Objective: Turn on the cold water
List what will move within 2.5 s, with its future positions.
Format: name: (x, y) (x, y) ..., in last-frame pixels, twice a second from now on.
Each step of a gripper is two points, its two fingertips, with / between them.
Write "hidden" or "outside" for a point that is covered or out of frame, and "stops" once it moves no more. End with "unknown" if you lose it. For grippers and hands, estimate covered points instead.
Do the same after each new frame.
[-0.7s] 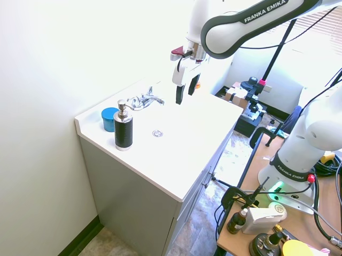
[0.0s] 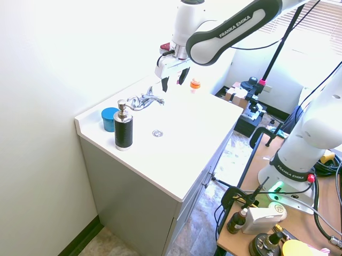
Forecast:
robot gripper: (165, 92)/(180, 85) (159, 85)/(174, 79) (155, 80)/(170, 73) (158, 83)/(173, 77) (161, 86)/(176, 80) (162, 87)/(177, 82)

